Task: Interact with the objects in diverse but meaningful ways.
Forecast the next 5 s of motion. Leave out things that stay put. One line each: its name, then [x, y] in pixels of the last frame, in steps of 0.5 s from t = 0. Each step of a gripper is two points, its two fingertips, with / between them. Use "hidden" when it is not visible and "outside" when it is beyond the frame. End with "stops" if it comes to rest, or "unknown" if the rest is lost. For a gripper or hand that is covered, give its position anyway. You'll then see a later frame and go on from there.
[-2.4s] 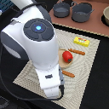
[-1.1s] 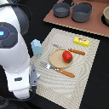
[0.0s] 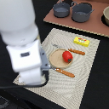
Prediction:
robot gripper: [36, 77]/[33, 60] [46, 64]/[39, 49] [47, 51]/[38, 39] [43, 43]/[35, 31] [42, 43]/[36, 31] [42, 44]/[37, 32] [41, 46]/[37, 34] [40, 49]/[36, 36] [38, 52]/[36, 39] [38, 54]/[36, 41] [37, 52]/[36, 42]

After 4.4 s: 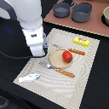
light blue milk carton: hidden hidden hidden hidden hidden [65, 30] [65, 36] stops
robot gripper: [38, 54]/[36, 41] [37, 53]/[35, 43] [38, 48]/[37, 38] [48, 43]/[45, 35] [58, 39]/[53, 31] [68, 35]/[62, 28] [70, 39]/[62, 31] [76, 28]/[65, 20] [82, 16]/[70, 8] [85, 17]/[73, 9] [78, 24]/[74, 13]

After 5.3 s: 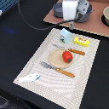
red toy tomato: [67, 57] [67, 57] [67, 57] [67, 57] [67, 57] [67, 57] [67, 57] [68, 57] [69, 56] [69, 55] [63, 53]
robot gripper: [72, 29]/[74, 17] [67, 37]/[77, 26] [64, 42]/[78, 34] [62, 47]/[79, 41] [60, 49]/[77, 43] [59, 52]/[76, 48] [58, 56]/[76, 53] [58, 59]/[75, 57] [62, 59]/[75, 57] [62, 59]/[75, 56] [57, 57]/[69, 55]

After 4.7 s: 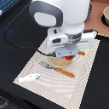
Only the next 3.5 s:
red toy tomato: [69, 55] [59, 53] [51, 51] [45, 47] [42, 44] [42, 45] [42, 48] [42, 49]
robot gripper: [63, 58]/[75, 56] [53, 56]/[65, 54] [45, 54]/[57, 53] [39, 50]/[51, 50] [36, 47]/[48, 47] [34, 47]/[47, 46] [33, 47]/[48, 46] [33, 42]/[50, 40]

